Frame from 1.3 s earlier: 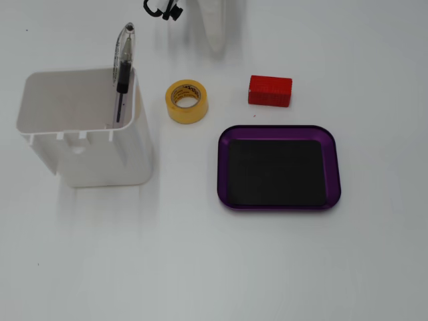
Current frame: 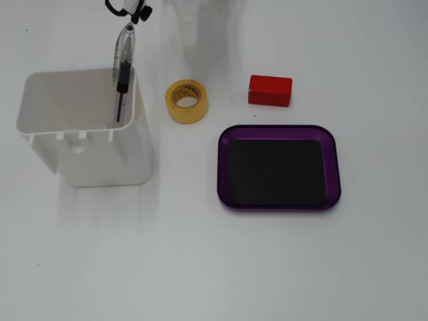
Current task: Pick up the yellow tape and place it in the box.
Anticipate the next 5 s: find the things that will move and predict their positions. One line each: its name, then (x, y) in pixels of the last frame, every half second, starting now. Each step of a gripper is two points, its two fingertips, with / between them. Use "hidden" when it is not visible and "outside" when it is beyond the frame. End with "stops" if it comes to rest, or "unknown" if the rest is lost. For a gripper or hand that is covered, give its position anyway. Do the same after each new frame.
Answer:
yellow tape roll: (187, 102) (187, 102) (187, 86) (229, 75) (261, 119) (263, 153) (263, 155) stops
white robot gripper: (189, 45)/(193, 32) (184, 100)/(187, 84) (186, 84)/(187, 74) (227, 72)/(226, 65) (260, 116)/(257, 108) outside outside outside (207, 69)/(208, 65) (209, 62)/(210, 59) (212, 56)/(213, 53)

